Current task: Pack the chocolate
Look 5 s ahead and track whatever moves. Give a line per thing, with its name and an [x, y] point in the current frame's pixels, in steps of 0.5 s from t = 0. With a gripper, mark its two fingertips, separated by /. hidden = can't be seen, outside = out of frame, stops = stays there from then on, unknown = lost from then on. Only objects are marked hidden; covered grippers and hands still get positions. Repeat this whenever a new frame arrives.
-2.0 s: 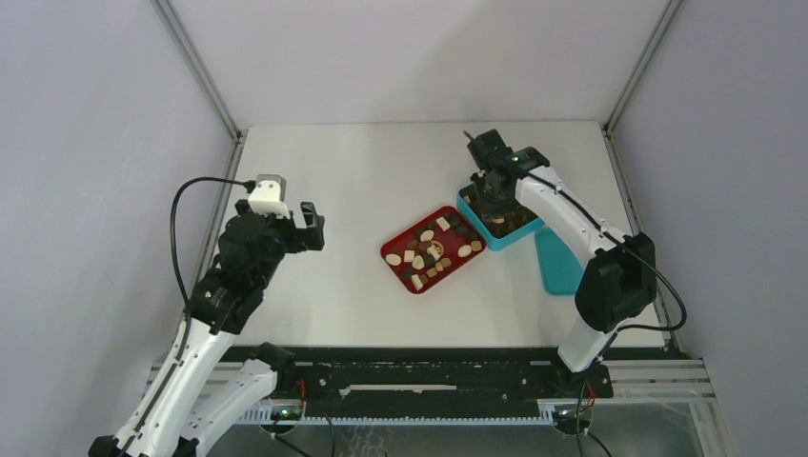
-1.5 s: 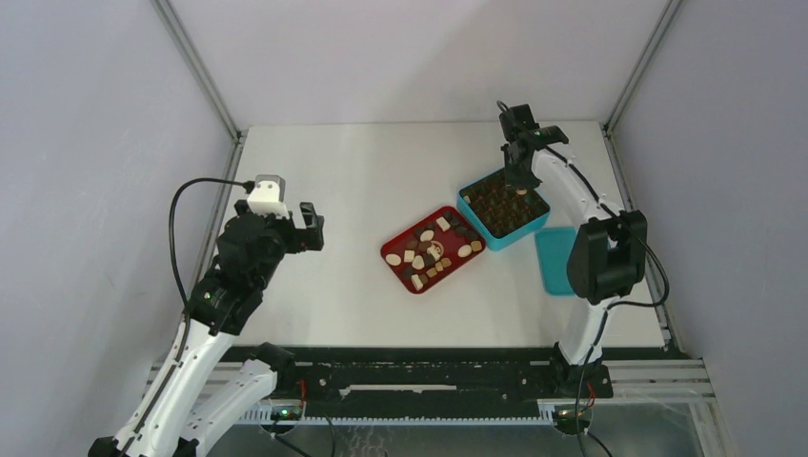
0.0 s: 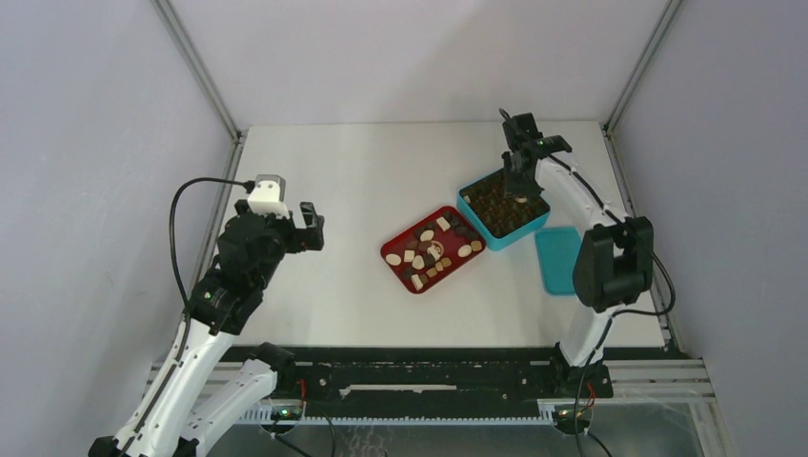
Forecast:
wooden tongs: [516, 194] [493, 218] [469, 242] [460, 253] [459, 257] [461, 256] [480, 235] [507, 205] stops
round caramel chocolate: [446, 261] [446, 261] [446, 261] [445, 261] [445, 260] [447, 254] [468, 227] [498, 198] [501, 193] hidden hidden
robot's left gripper: [280, 215]/[320, 217] [279, 215]/[320, 217] [278, 215]/[319, 216] [279, 215]/[319, 216] [279, 215]/[320, 217] [279, 215]/[320, 217] [278, 215]/[319, 217] [260, 226]/[302, 223] [253, 229]/[294, 223] stops
robot's right gripper: [515, 197]/[525, 196] [481, 225]/[491, 222] [460, 252]/[469, 248] [454, 260]/[463, 257] [452, 266]/[462, 263] [455, 262]/[462, 259] [481, 237]/[489, 236] [506, 202]/[515, 201] [507, 200]/[516, 199] stops

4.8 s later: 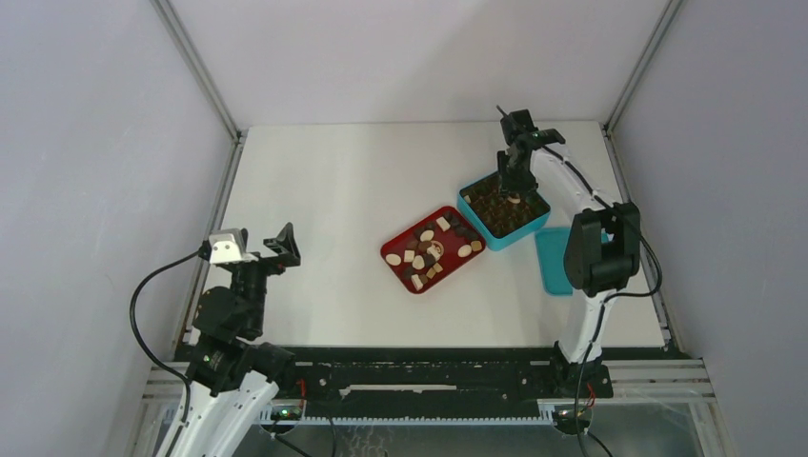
wooden tongs: [510, 194] [486, 215] [461, 234] [449, 247] [448, 252] [461, 242] [486, 222] [503, 206] [500, 208] [496, 208] [476, 219]
cream chocolate piece: [432, 251] [432, 251] [432, 251] [432, 251] [432, 251] [447, 238] [473, 213] [493, 195] [492, 201] [495, 202] hidden
robot's right gripper: [508, 197]/[520, 196] [487, 214]/[499, 212] [455, 236]/[465, 232] [443, 253]/[452, 249] [441, 256]/[449, 253] [458, 245]/[465, 243] [478, 225]/[486, 224] [502, 204]/[510, 204] [499, 209]/[507, 208] [498, 206]/[509, 206] [479, 210]/[489, 208]

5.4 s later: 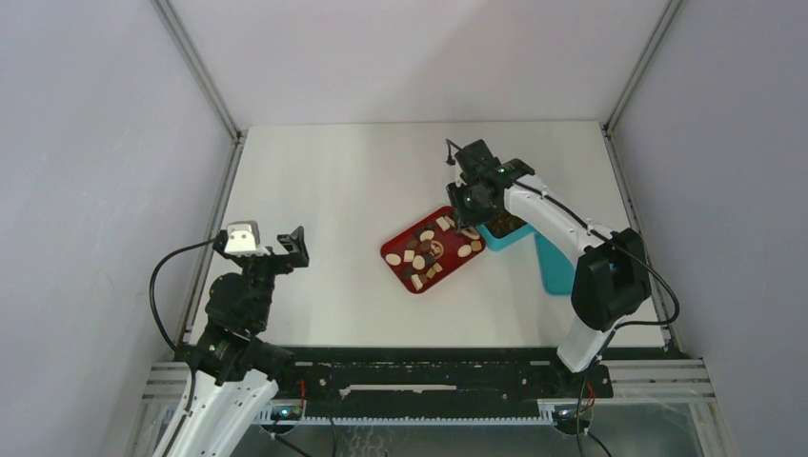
wooden tongs: [462, 227] [455, 231] [449, 230] [450, 225] [449, 228] [449, 228] [451, 228] [475, 219] [487, 218] [488, 216] [481, 220]
rectangular white chocolate: [443, 223] hidden hidden [443, 223] hidden hidden [441, 221] [466, 211] [477, 208] [478, 208] hidden
robot's right gripper: [458, 228]/[468, 226] [446, 243]/[455, 240] [447, 231]/[457, 228] [449, 230]/[458, 226] [446, 233]/[456, 229] [446, 234]/[455, 230] [448, 233]/[456, 229] [470, 218]/[478, 215] [488, 218]/[496, 216] stops

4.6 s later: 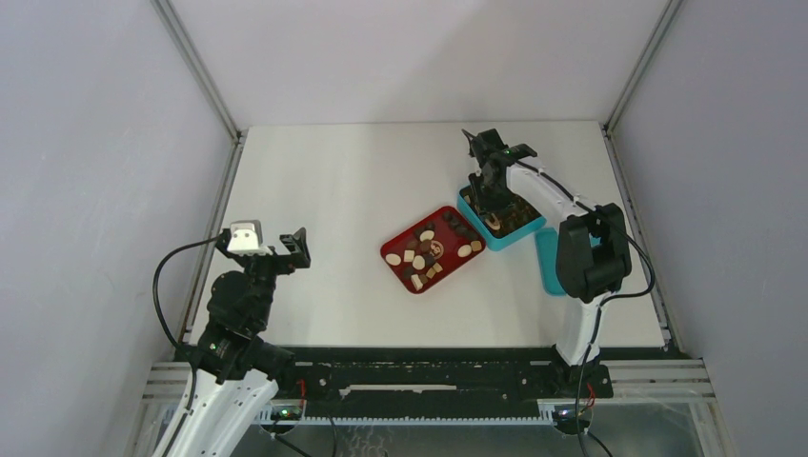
wooden tongs: [487, 216] [480, 221] [472, 229] [475, 240] [480, 246] [475, 245] [471, 240] stops
robot's right gripper: [486, 217]/[496, 215] [483, 214]/[495, 211] [472, 231]/[483, 227] [479, 245]/[490, 241] [479, 250]/[490, 246] [471, 251]/[480, 247] [470, 246]/[481, 241] [468, 240]/[478, 235] stops

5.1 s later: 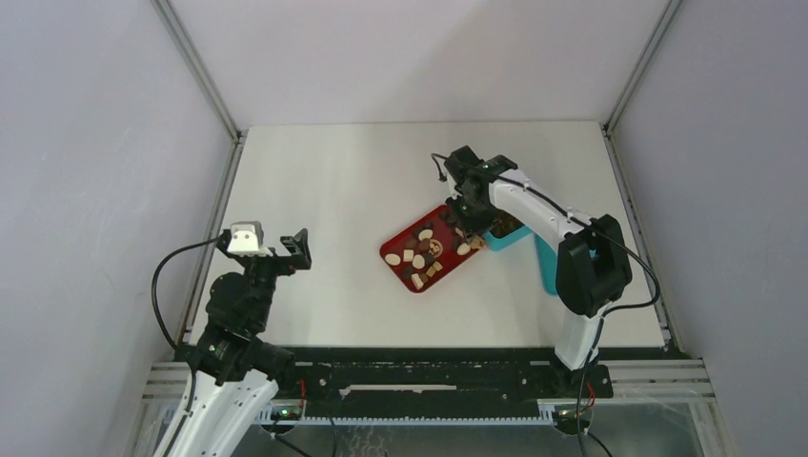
wooden tongs: [471, 236] [470, 244] [467, 253] [463, 257] [463, 252] [483, 235] [515, 228] [529, 222] [525, 219] [511, 217] [479, 230]
dark chocolate piece: hidden hidden hidden hidden hidden [471, 219] [506, 213] [523, 211] hidden hidden hidden
robot's left gripper: [264, 230]/[304, 228] [264, 230]/[304, 228] [264, 230]/[304, 228] [264, 230]/[304, 229] [264, 230]/[304, 229] [264, 230]/[304, 229] [266, 230]/[306, 229] [267, 230]/[307, 229] [267, 230]/[307, 229] [279, 227]/[317, 226] [315, 226]/[346, 223]
robot's right gripper: [470, 241]/[477, 237] [464, 250]/[475, 245] [464, 255]/[475, 250] [458, 258]/[469, 253] [459, 254]/[467, 250] [490, 225]/[498, 222] [528, 219]/[536, 218] [530, 215]/[537, 214] [533, 211]/[538, 210] [509, 208]/[514, 208] [472, 220]/[477, 219]

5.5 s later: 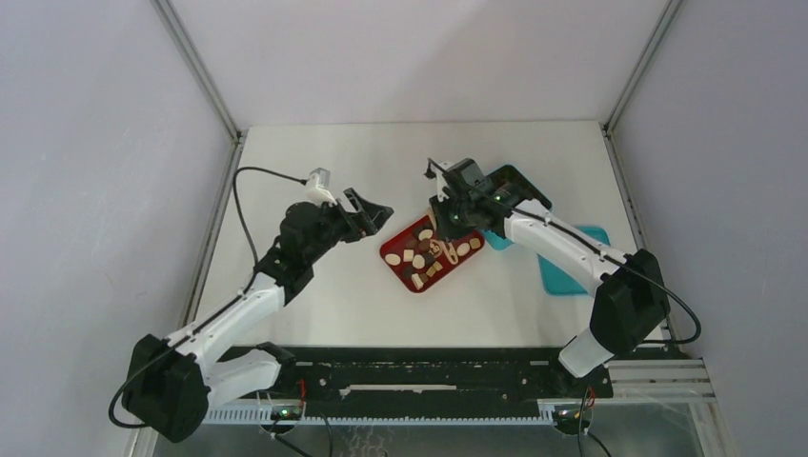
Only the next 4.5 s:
wooden tongs: [444, 242] [429, 240] [428, 238] [426, 236] [427, 234] [429, 234] [432, 234] [435, 234] [446, 241] [460, 246]
robot's left gripper: [369, 215]/[391, 209] [403, 211]/[417, 204] [421, 211]/[423, 209] [417, 211]/[418, 209] [417, 209]/[417, 207] [419, 210]/[419, 208] [421, 214]/[421, 209] [416, 221]/[419, 209] [351, 222]/[373, 207] [294, 218]/[332, 214]
robot's right gripper: [439, 236]/[444, 234] [423, 234]/[427, 231] [422, 232]/[425, 230] [423, 235]/[433, 229] [424, 238]/[434, 230] [424, 233]/[434, 225] [427, 233]/[433, 228] [433, 236]/[439, 231] [454, 242]/[460, 239] [459, 249]/[466, 246]

